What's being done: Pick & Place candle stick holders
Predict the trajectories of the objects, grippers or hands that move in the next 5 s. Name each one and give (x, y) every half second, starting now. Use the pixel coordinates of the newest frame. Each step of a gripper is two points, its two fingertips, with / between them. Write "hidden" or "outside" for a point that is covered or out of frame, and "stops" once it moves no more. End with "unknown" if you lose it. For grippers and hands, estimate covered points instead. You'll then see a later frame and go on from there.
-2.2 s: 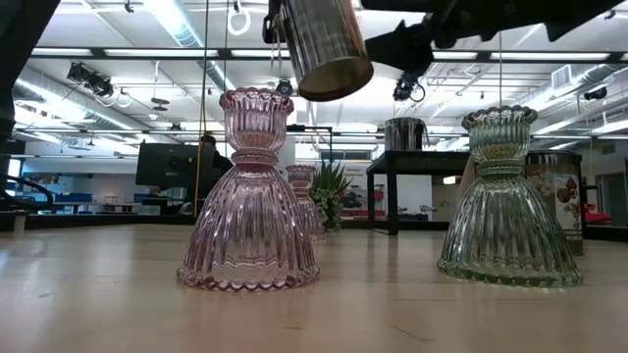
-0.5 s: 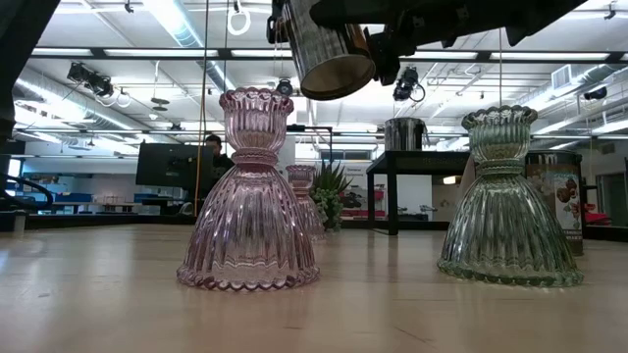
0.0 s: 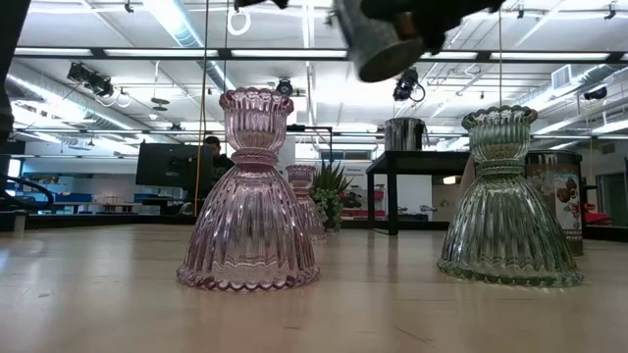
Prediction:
shiny metallic candle jar: (379, 32) (488, 32) (523, 40) (530, 62) (526, 86) (492, 107) (458, 127) (453, 134) stops
robot's left gripper: (283, 6)/(284, 2) (256, 10)/(256, 8) (261, 54)/(261, 54) (277, 84)/(277, 83) (297, 82)/(297, 81) (302, 75)/(302, 74) (302, 75)/(302, 74) (305, 70)/(306, 69) stops
robot's right gripper: (363, 13)/(368, 41) (471, 22)/(481, 41) (504, 27)/(521, 39) (509, 66)/(527, 76) (499, 80)/(521, 92) (460, 105)/(479, 114) (441, 124)/(455, 132) (433, 136)/(447, 145) (432, 137)/(448, 146) (433, 133)/(448, 142) (437, 122)/(452, 132)

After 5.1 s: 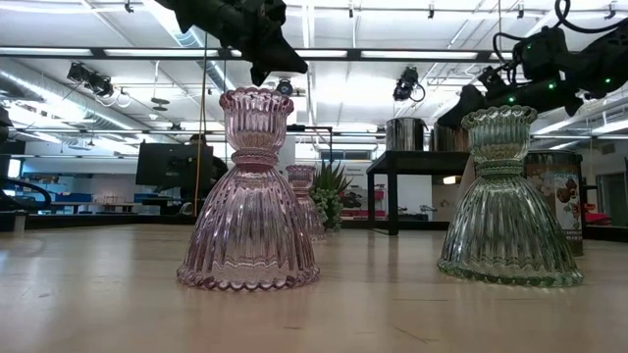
brown labeled candle jar with tag: (545, 203) (545, 203) (545, 203) (545, 203) (545, 203) (545, 203) (550, 203) (570, 203) (568, 202) (547, 202) (512, 202)
robot's right gripper: (437, 122)/(453, 132) (436, 109)/(452, 121) (448, 54)/(452, 76) (519, 8)/(502, 48) (498, 61)/(481, 97) (517, 93)/(495, 132) (545, 164)/(523, 196) (568, 141)/(533, 178) (596, 147)/(555, 186) (577, 156)/(543, 192) (543, 189)/(524, 214)

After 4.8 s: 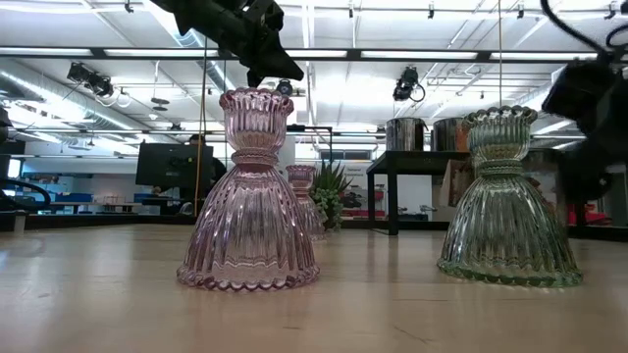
brown labeled candle jar with tag: (525, 202) (494, 201) (482, 201) (470, 201) (469, 201) (468, 201) (465, 201) (452, 200) (452, 168) (460, 128) (469, 87)
robot's right gripper: (555, 177)/(531, 205) (533, 176)/(509, 202) (517, 176)/(492, 196) (504, 180)/(480, 199) (505, 174)/(477, 197) (502, 166)/(474, 193) (478, 164)/(456, 185) (458, 169)/(444, 191) (427, 184)/(420, 198) (431, 143)/(425, 164) (472, 68)/(471, 94)

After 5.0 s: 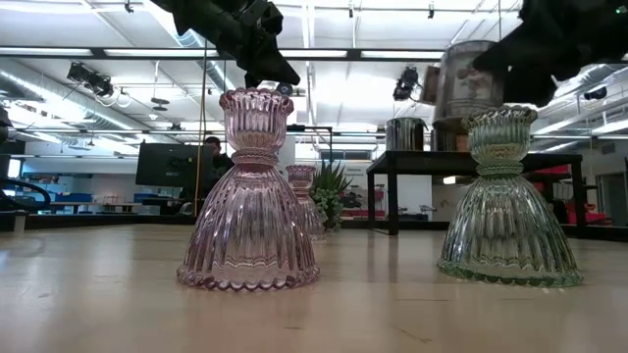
brown labeled candle jar with tag: (469, 87) (503, 92) (521, 96) (523, 102) (511, 121) hidden hidden hidden hidden hidden hidden
robot's right gripper: (472, 68)/(471, 94) (498, 79)/(511, 93) (508, 86)/(531, 92) (507, 94)/(534, 96) (494, 109)/(521, 110) (484, 128)/(509, 130) (484, 130)/(510, 131) (479, 126)/(508, 129) stops

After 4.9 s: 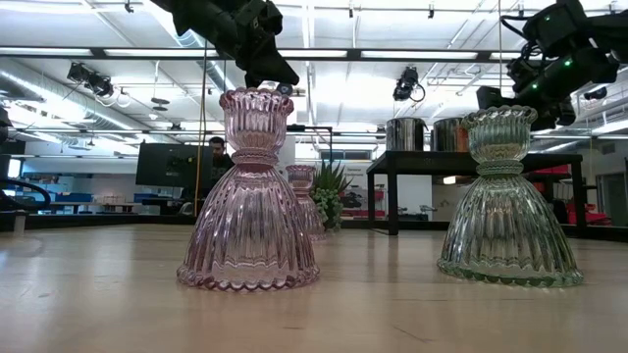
pink glass candlestick holder: (300, 204) (300, 204) (300, 204) (300, 204) (300, 204) (300, 204) (302, 204) (310, 198) (341, 96) (360, 30) (360, 31)
robot's left gripper: (297, 81)/(297, 80) (297, 81)/(297, 80) (297, 81)/(297, 80) (290, 87)/(290, 86) (294, 155)/(295, 148) (303, 186)/(310, 187) (309, 194)/(314, 195) (317, 188)/(322, 188) (350, 89)/(353, 81) (366, 19)/(368, 6) (365, 21)/(367, 8)
robot's right gripper: (477, 126)/(509, 130) (476, 123)/(508, 128) (479, 94)/(510, 100) outside/(459, 39) outside/(460, 31) outside/(460, 33) outside/(461, 40) (470, 8)/(455, 56) (428, 25)/(416, 73) (384, 1)/(367, 45) (335, 24)/(329, 57)

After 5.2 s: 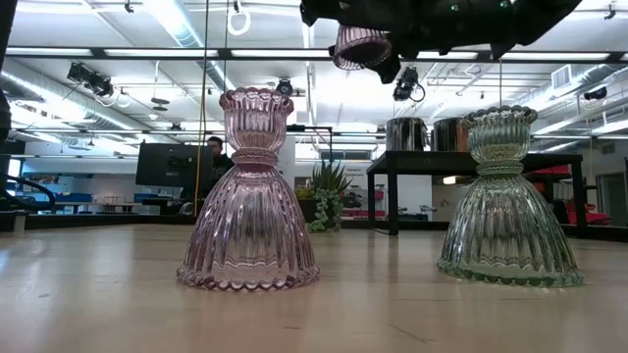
pink glass candlestick holder: (360, 31) (374, 36) (444, 61) (514, 92) (533, 104) (525, 121) (520, 123) (514, 126) (510, 127) hidden hidden
robot's left gripper: (366, 19)/(368, 6) (357, 28)/(365, 14) (328, 34)/(333, 24) (336, 25)/(342, 16) (338, 24)/(344, 14) (338, 23)/(344, 13) (340, 21)/(345, 10) (340, 21)/(346, 10) (340, 21)/(346, 10) (340, 21)/(346, 10) (346, 15)/outside
robot's right gripper: (336, 22)/(332, 49) (348, 24)/(345, 48) (427, 40)/(428, 47) (489, 82)/(495, 85) (511, 101)/(519, 102) (503, 115)/(511, 116) (503, 121)/(511, 122) (490, 134)/(498, 135) (483, 135)/(497, 138) (485, 122)/(504, 127) (493, 68)/(506, 79)

